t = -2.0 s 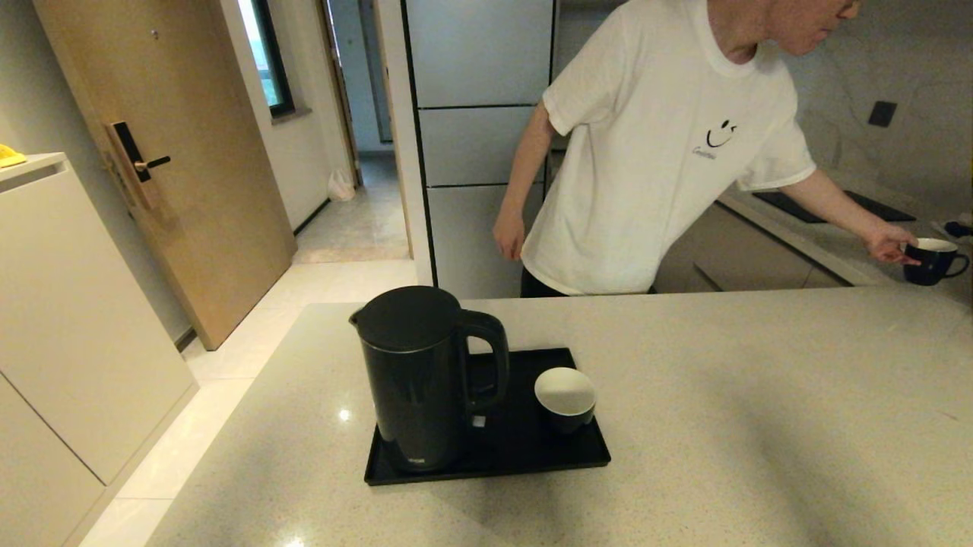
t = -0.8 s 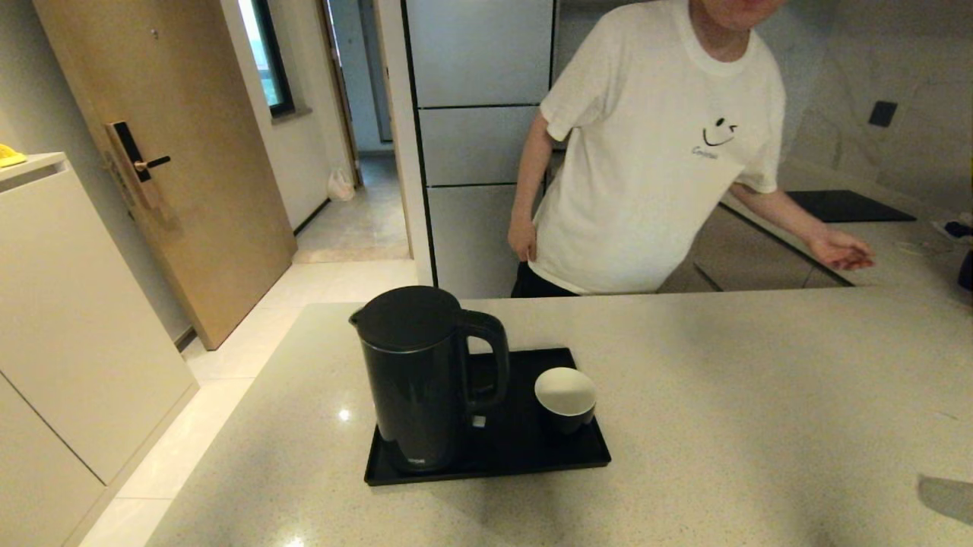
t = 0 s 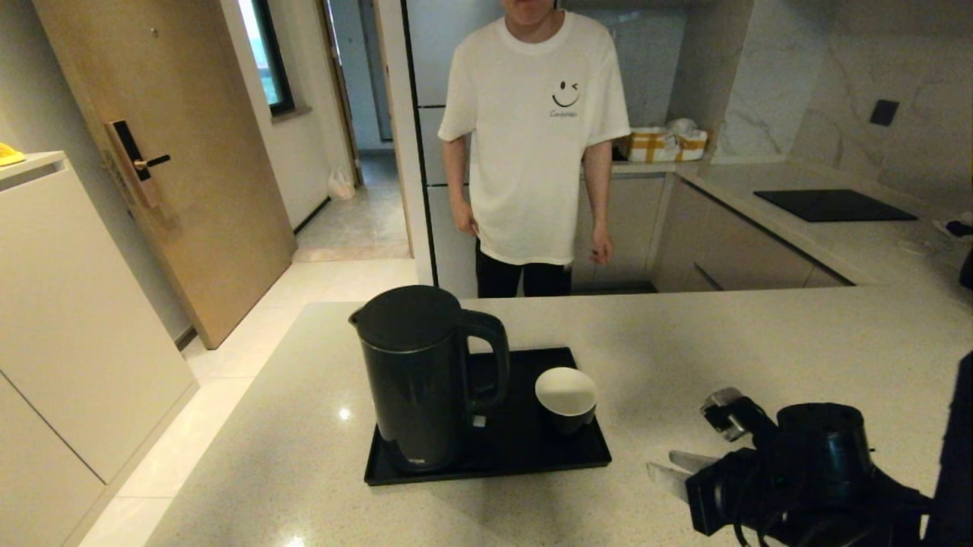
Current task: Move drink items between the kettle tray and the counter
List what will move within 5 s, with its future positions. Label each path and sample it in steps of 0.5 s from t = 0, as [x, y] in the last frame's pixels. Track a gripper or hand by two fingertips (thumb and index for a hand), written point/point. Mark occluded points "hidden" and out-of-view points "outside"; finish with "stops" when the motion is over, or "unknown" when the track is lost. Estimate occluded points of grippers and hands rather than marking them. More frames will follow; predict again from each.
hand of person in smiley T-shirt on the left: [474, 226]/[473, 236] [491, 212]/[488, 221] stops
hand of person in smiley T-shirt on the right: [610, 251]/[602, 264] [587, 238]/[592, 246] [587, 226]/[588, 236] [573, 229]/[576, 238] stops
robot's right gripper: [647, 466]/[669, 454] [614, 476]/[655, 453] [579, 444]/[625, 422] [563, 421]/[611, 396] [560, 455]/[609, 422] [554, 452]/[603, 421] [543, 427]/[592, 399] [536, 417]/[584, 391] [536, 405]/[586, 381] stops

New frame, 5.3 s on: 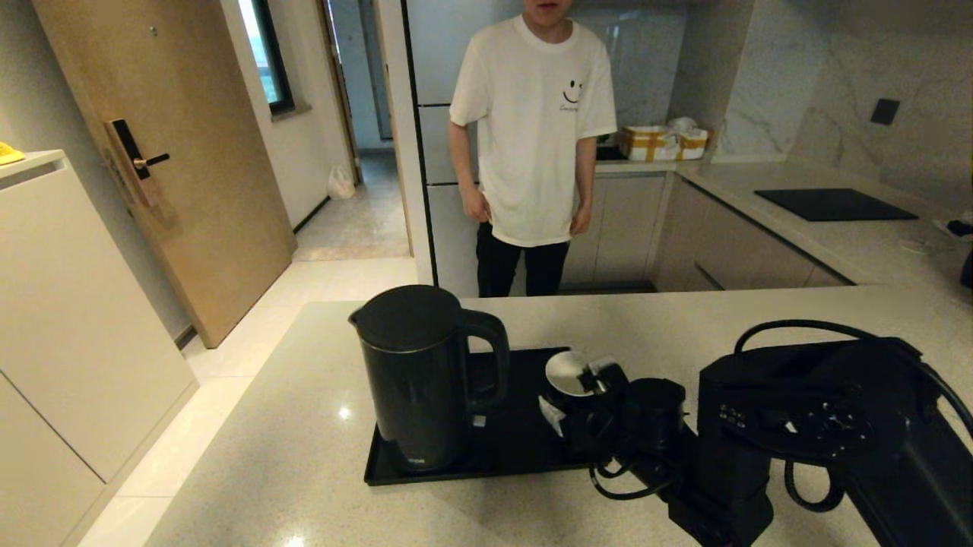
black cup with white interior: [573, 384] [596, 367] [642, 366] [682, 375] stops
hand of person in smiley T-shirt on the left: [486, 213]/[485, 223] [490, 213]/[488, 224] [495, 216]/[494, 226] [493, 216]/[493, 226] [493, 217]/[493, 228] [493, 217]/[493, 228] [492, 217]/[492, 228] [490, 217]/[490, 228] [486, 216]/[485, 227] [474, 215]/[471, 225] [454, 222]/[451, 232]
robot's right gripper: [543, 395]/[587, 374] [565, 372]/[612, 355] [622, 365]/[670, 357] [648, 373]/[696, 369] [650, 380]/[698, 375] [649, 380]/[698, 375] [647, 384]/[701, 379] [652, 402]/[709, 397] [659, 414]/[717, 409] [670, 402]/[730, 396] [713, 352]/[748, 349]

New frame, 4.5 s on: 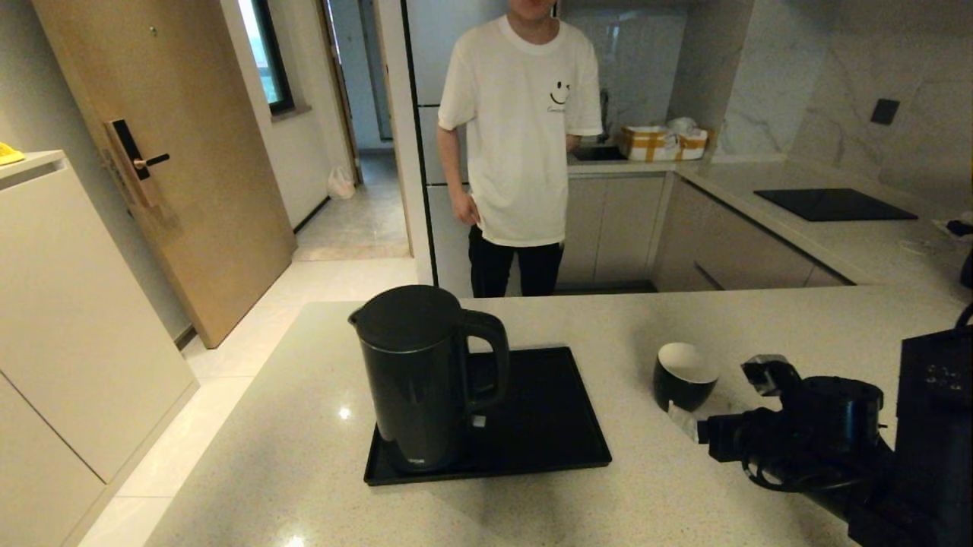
hand of person in smiley T-shirt on the left: [476, 214]/[473, 225] [455, 221]/[452, 231] [443, 220]/[440, 229] [437, 205]/[434, 214] [417, 197]/[415, 206] [387, 199]/[386, 208] [387, 201]/[385, 210] [388, 204]/[386, 213] outside outside outside
robot's right gripper: [668, 405]/[728, 399] [711, 355]/[747, 352] [819, 306]/[822, 306] [868, 241]/[869, 241] outside outside outside outside stops

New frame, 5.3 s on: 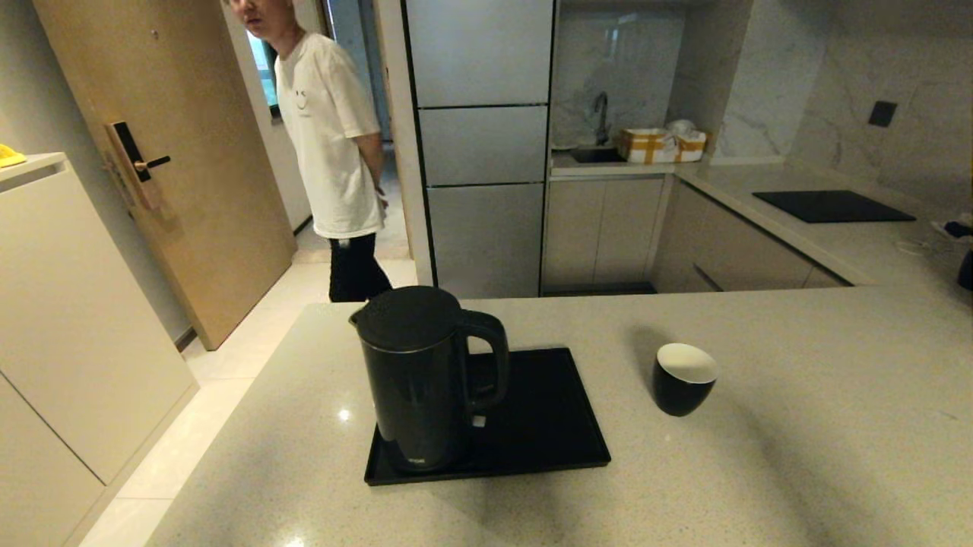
robot's right gripper: outside outside [837, 463]/[838, 462] [651, 434]/[653, 433] [559, 449]/[586, 420] [518, 429]/[568, 395] [493, 413]/[551, 384] [474, 396]/[535, 370] [472, 367]/[536, 349] [477, 364]/[540, 349] [474, 353]/[535, 340]

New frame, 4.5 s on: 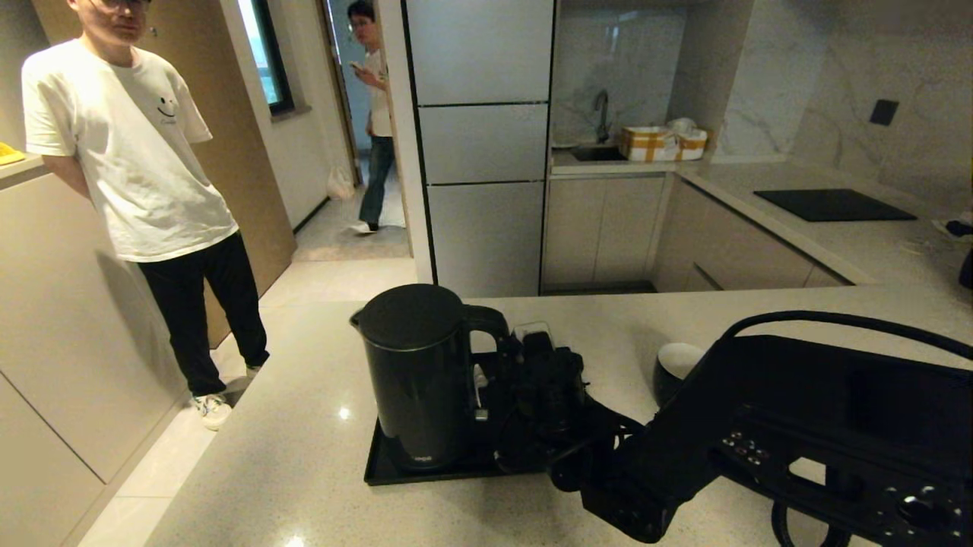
black electric kettle: [427, 374] [427, 373] [426, 373] [430, 370] [440, 367] [446, 368] [443, 362] [471, 333] [549, 298] [645, 278] [781, 277]
hand of person in jeans: [360, 67]/[354, 70] [352, 68]/[345, 71] [344, 69]/[336, 72] stops
robot's right gripper: [476, 364]/[540, 349] [474, 351]/[535, 339] [477, 347]/[537, 335] [490, 349]/[523, 342] [500, 342]/[515, 339] [507, 328]/[520, 325] [509, 315]/[523, 312] [533, 291]/[548, 290] [609, 261]/[626, 261] [705, 242]/[724, 244] [864, 259]/[889, 263]

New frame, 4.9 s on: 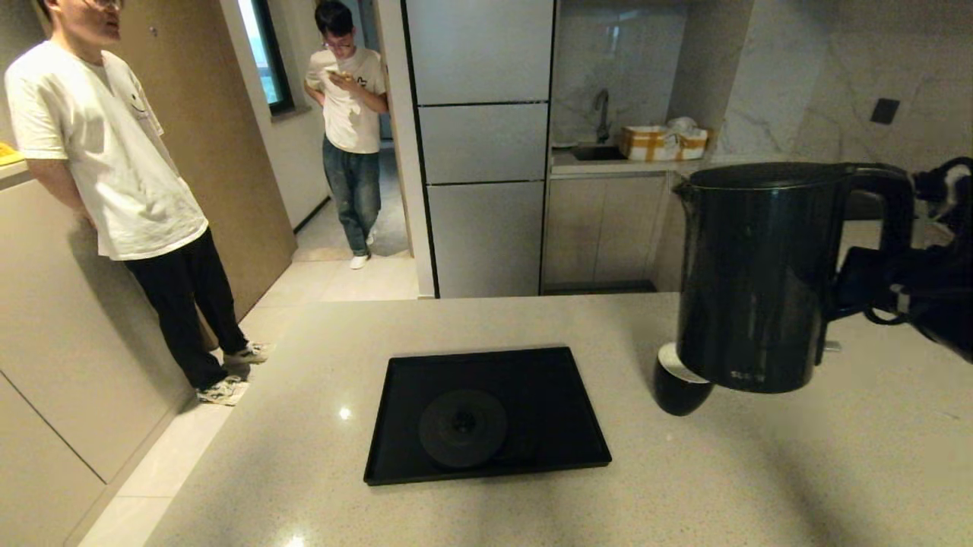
black electric kettle: [772, 273] [836, 298] [900, 322] [947, 346] [921, 369] [899, 387] [895, 384] [885, 380] [874, 377] [869, 376] [864, 376]
robot's right gripper: [843, 252]/[868, 255] [943, 299]/[969, 305] outside outside outside [968, 405]/outside [961, 410]/outside [935, 397]/outside [920, 390]/outside [910, 391]/outside [917, 398]/outside

